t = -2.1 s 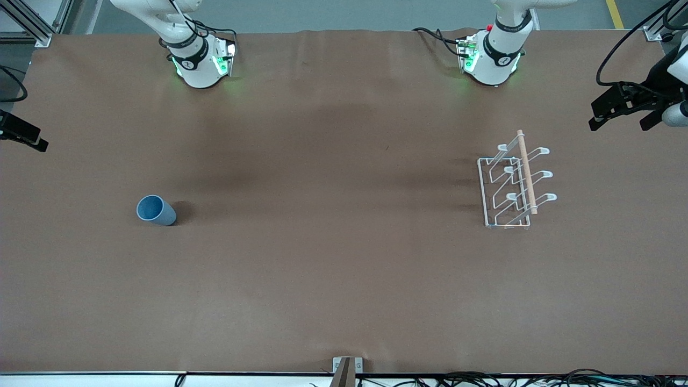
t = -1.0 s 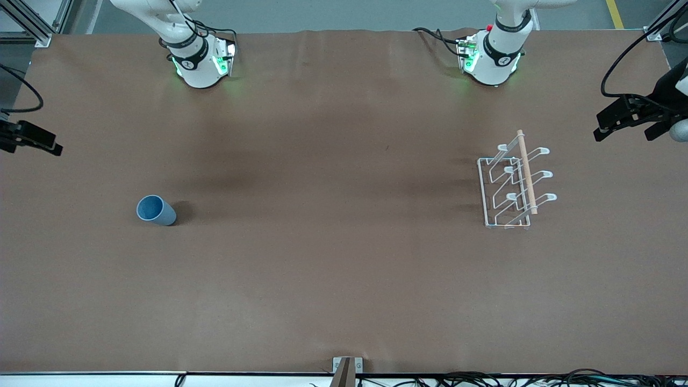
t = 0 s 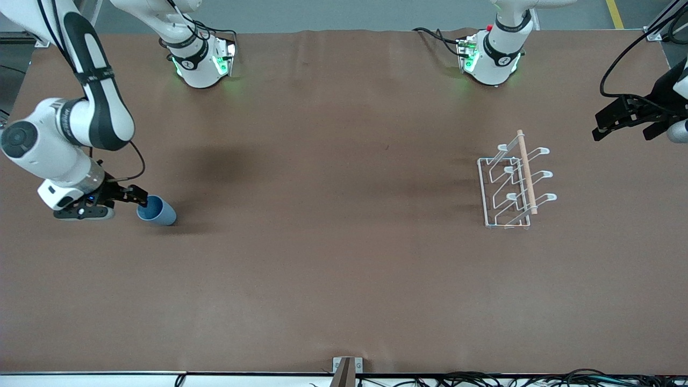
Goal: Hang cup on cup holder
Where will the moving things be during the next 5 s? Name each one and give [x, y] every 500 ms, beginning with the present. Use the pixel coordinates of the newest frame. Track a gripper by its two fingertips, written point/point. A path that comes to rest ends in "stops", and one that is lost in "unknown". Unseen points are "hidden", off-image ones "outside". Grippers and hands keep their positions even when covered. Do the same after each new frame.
blue cup: [156, 211] [156, 211] [156, 211] [155, 212] [133, 211] [166, 188] [235, 160] [297, 138] [342, 128] stops
robot's left gripper: [597, 137]/[644, 136] [596, 138]/[643, 137] [595, 137]/[642, 137] [595, 137]/[642, 137] [594, 138]/[641, 137] [591, 139]/[637, 139] [588, 140]/[635, 141] [565, 129]/[610, 149] [471, 95]/[501, 129] [393, 79]/[409, 118] [355, 93]/[367, 130]
robot's right gripper: [113, 205]/[143, 204] [126, 209]/[155, 207] [138, 210]/[151, 209] [143, 213]/[144, 213] [117, 216]/[118, 216] [154, 189]/[155, 188] [228, 166]/[229, 165] [295, 139]/[295, 139] [333, 130]/[334, 130] stops

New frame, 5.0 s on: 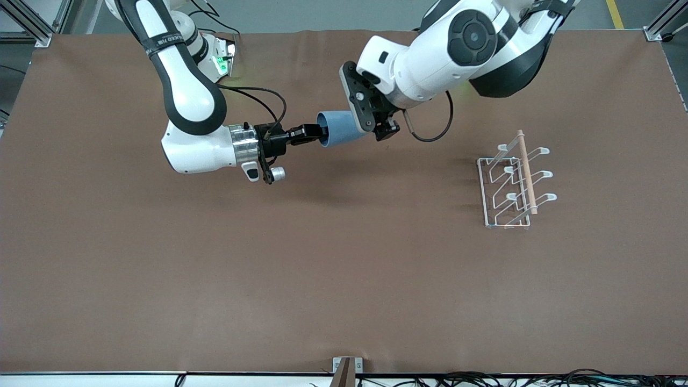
blue cup: [343, 128] [343, 128] [343, 128] [343, 129] [350, 130] [410, 142] [467, 157] [524, 173] [522, 181] [517, 189] [511, 197]
robot's left gripper: [355, 92]/[368, 129] [342, 107]/[354, 143] [337, 114]/[347, 146] [336, 115]/[345, 144] [348, 117]/[358, 145] [404, 128]/[416, 154] [482, 139]/[497, 163] [524, 165]/[534, 189] [533, 176]/[538, 202] [526, 187]/[528, 212] [522, 184]/[526, 209]
robot's right gripper: [335, 130]/[336, 129] [335, 130]/[336, 129] [335, 131]/[336, 130] [335, 131]/[335, 131] [332, 131]/[339, 127] [316, 143]/[325, 137] [240, 179]/[250, 177] [138, 195]/[161, 192] [66, 185]/[101, 186] [0, 152]/[44, 157] [1, 126]/[43, 135]

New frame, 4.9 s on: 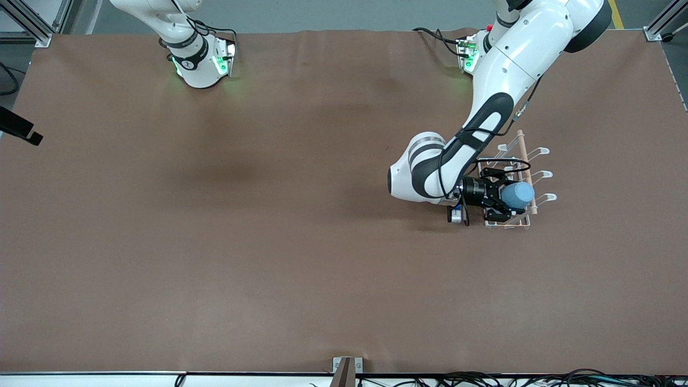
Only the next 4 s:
blue cup: [514, 196] [501, 201] stops
robot's left gripper: [522, 186]/[525, 210] [523, 181]/[530, 209] [522, 172]/[545, 196] [542, 172]/[587, 183] [574, 162]/[621, 163] [602, 136]/[652, 135] [611, 119]/[662, 117] [601, 128]/[648, 123] [596, 126]/[641, 122]

